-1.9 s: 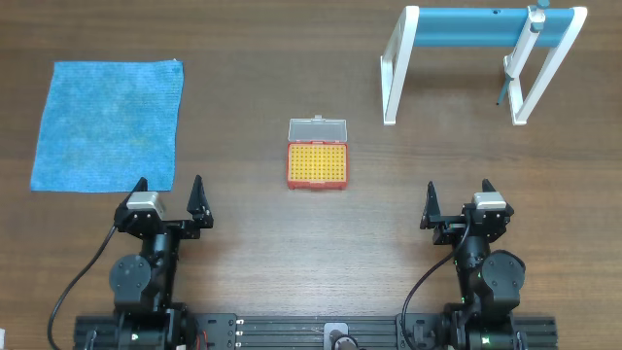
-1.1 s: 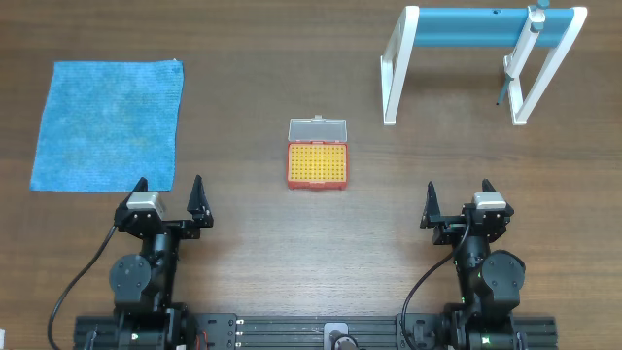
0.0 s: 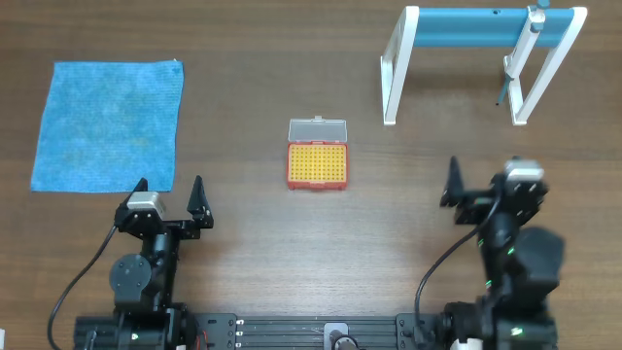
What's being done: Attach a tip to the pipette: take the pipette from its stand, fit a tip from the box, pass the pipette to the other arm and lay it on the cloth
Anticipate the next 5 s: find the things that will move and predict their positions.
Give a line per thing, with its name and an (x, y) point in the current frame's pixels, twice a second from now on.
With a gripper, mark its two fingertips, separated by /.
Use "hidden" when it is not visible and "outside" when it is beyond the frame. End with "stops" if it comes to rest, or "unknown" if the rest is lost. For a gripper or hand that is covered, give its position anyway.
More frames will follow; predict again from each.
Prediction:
white and blue pipette: (524, 46) (524, 46) (524, 46) (524, 46) (524, 46) (524, 46) (524, 46) (524, 46) (527, 45) (530, 45) (536, 38)
robot's right gripper: (456, 157)/(512, 159) (532, 92)/(599, 95) (529, 76)/(579, 67) (510, 61)/(554, 54) (503, 54)/(545, 51) (504, 52)/(545, 51) (510, 49)/(540, 50) (509, 48)/(532, 49) (518, 48)/(523, 48) (517, 49)/(523, 49) (526, 40)/(532, 40)

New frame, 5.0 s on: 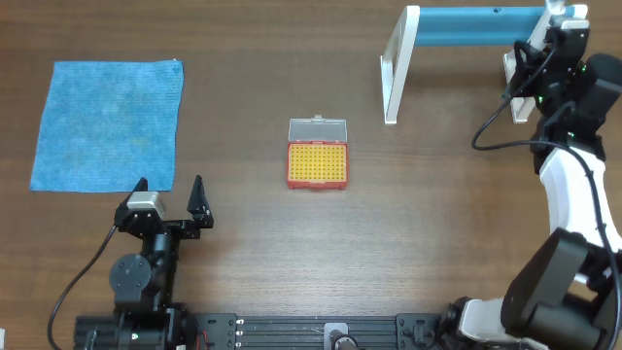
white and blue pipette: (536, 38) (528, 26) (369, 80) (306, 112) (308, 120) (329, 124) (325, 125) (320, 129) stops
robot's right gripper: (526, 40)/(532, 40) (498, 24)/(505, 21) (347, 92)/(349, 85) (279, 125)/(282, 120) (297, 123)/(301, 118) (314, 123)/(318, 118) (309, 127)/(312, 122) (306, 131)/(309, 127) stops

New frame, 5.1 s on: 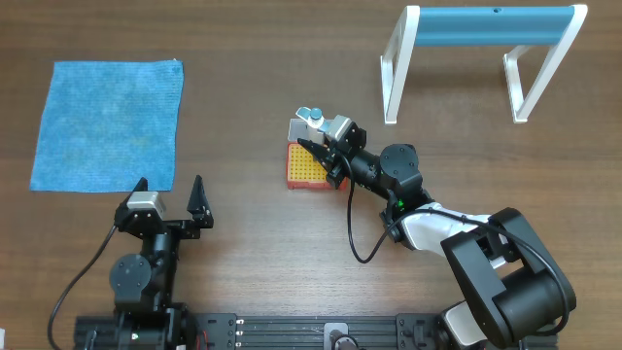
white and blue pipette: (315, 131) (314, 131) (314, 131) (314, 132) (317, 128) (316, 99) (313, 95) (309, 107) (305, 119) (300, 131) (287, 142)
yellow pipette tip: (315, 161) (314, 161) (314, 160) (316, 162) (317, 160) (315, 145) (312, 154) (307, 178) (302, 202) (301, 219) (295, 235)
robot's left gripper: (147, 174)/(197, 173) (147, 174)/(197, 173) (147, 174)/(197, 173) (147, 174)/(197, 173) (147, 174)/(197, 173) (147, 174)/(197, 173) (147, 174)/(197, 173) (171, 167)/(215, 176) (186, 162)/(209, 180) (239, 103)/(249, 130) (292, 135)/(283, 162)
robot's right gripper: (303, 135)/(306, 130) (303, 135)/(306, 130) (302, 134)/(305, 129) (303, 135)/(306, 130) (305, 132)/(308, 127) (299, 102)/(303, 96) (294, 89)/(297, 82) (288, 107)/(291, 102) (286, 140)/(288, 135) (285, 154)/(287, 149) (267, 162)/(268, 159)

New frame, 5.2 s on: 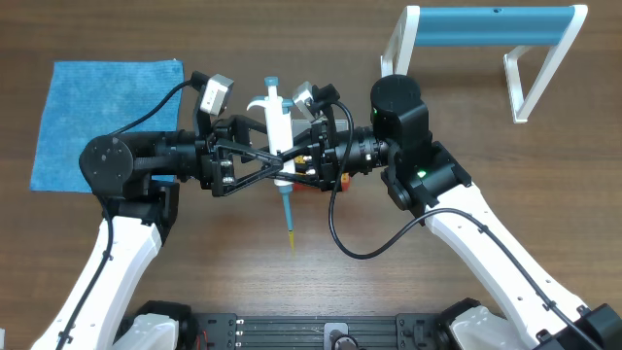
white and blue pipette: (280, 146) (271, 156) (270, 156) (269, 156) (270, 157) (271, 160) (248, 140) (219, 114) (184, 107) (146, 112) (117, 106)
yellow pipette tip: (292, 241) (290, 252) (289, 253) (288, 254) (287, 258) (286, 260) (279, 234) (270, 202) (236, 196) (185, 208) (135, 194)
robot's left gripper: (292, 137)/(283, 162) (290, 135)/(284, 151) (288, 129)/(285, 138) (287, 129)/(286, 134) (288, 130)/(286, 134) (288, 132)/(286, 137) (272, 133)/(270, 137) (217, 90)/(217, 93) (204, 84)/(207, 81) (148, 77)/(157, 74) (102, 66)/(112, 64)
robot's right gripper: (266, 167)/(266, 164) (259, 178)/(260, 175) (258, 177)/(258, 174) (257, 178)/(257, 175) (255, 181)/(258, 165) (272, 165)/(276, 145) (371, 117)/(371, 95) (410, 80)/(432, 84) (404, 97)/(450, 100) (436, 131)/(492, 132) (439, 160)/(502, 159)

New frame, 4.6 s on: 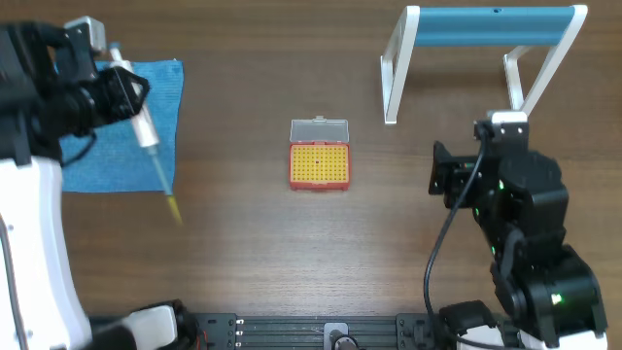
white and blue pipette: (138, 113) (112, 104) (105, 97) (111, 92) (116, 93) (121, 103) (124, 111) (124, 113) (124, 115) (124, 115) (130, 115)
yellow pipette tip: (175, 210) (125, 190) (106, 175) (108, 164) (109, 157) hidden hidden hidden hidden hidden hidden
robot's left gripper: (136, 78)/(146, 75) (102, 70)/(112, 68) (107, 76)/(117, 75) (117, 78)/(126, 78) (116, 73)/(125, 73) (122, 84)/(130, 83) (126, 90)/(135, 89) (122, 90)/(140, 90) (114, 88)/(147, 86) (77, 37)/(127, 34) outside/(128, 4)
robot's right gripper: (439, 141)/(496, 142) (434, 171)/(496, 165) (448, 237)/(516, 208) (422, 196)/(481, 175) (403, 179)/(458, 163) (393, 189)/(442, 173) (393, 194)/(442, 177) stops

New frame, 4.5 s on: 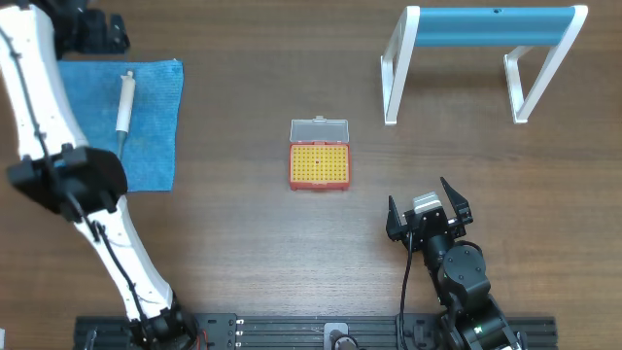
white and blue pipette: (124, 115) (130, 115) (136, 115) stops
robot's left gripper: (77, 37)/(127, 34) outside/(128, 4) outside/(94, 25) outside/(91, 118) (79, 128)/(160, 140) (111, 160)/(176, 165) (153, 172)/(204, 173) (162, 173)/(212, 177) stops

